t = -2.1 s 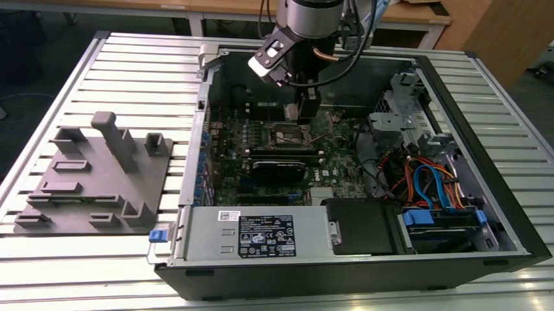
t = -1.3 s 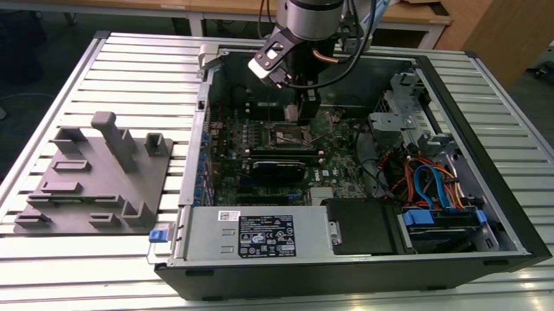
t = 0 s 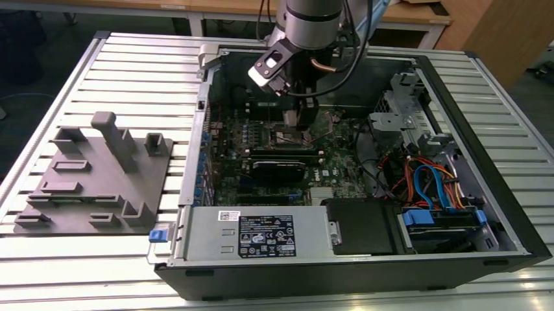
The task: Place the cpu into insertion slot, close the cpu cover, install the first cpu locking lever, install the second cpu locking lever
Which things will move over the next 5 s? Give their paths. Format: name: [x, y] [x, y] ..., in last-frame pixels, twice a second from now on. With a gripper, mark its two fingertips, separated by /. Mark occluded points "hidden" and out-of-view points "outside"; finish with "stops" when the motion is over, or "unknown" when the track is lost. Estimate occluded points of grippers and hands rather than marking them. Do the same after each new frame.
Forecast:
gray square cpu: [296, 118] [296, 122] [295, 124] [295, 125] [294, 126] [294, 127] [292, 129] [291, 130] stops
gripper: [300, 135]/[297, 118] [299, 138]/[297, 121] [299, 140]/[296, 124] [298, 141]/[296, 125] [298, 142]/[296, 125] [298, 143]/[295, 127] [295, 144]/[292, 128] [293, 145]/[291, 129] stops

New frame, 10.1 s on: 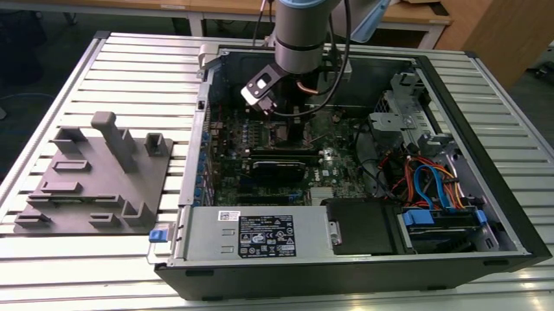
gripper: [291, 148]/[290, 127] [291, 144]/[290, 130] [291, 140]/[291, 134] stops

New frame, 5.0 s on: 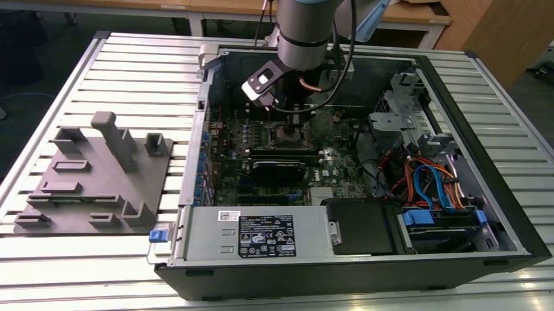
gripper: [288, 137]/[288, 137] [288, 137]/[288, 136] [288, 136]/[288, 136] [289, 134]/[289, 134] [289, 132]/[289, 132] [289, 130]/[289, 130] [290, 128]/[290, 128] [290, 126]/[290, 126] stops

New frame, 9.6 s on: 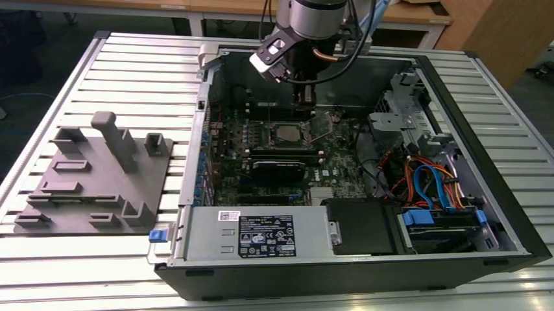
gripper: [297, 122]/[297, 122] [298, 122]/[298, 122] [299, 122]/[299, 122] [300, 122]/[300, 122] [301, 122]/[301, 122] [303, 122]/[303, 122] [305, 122]/[305, 122] [307, 122]/[307, 122] [308, 122]/[308, 122] stops

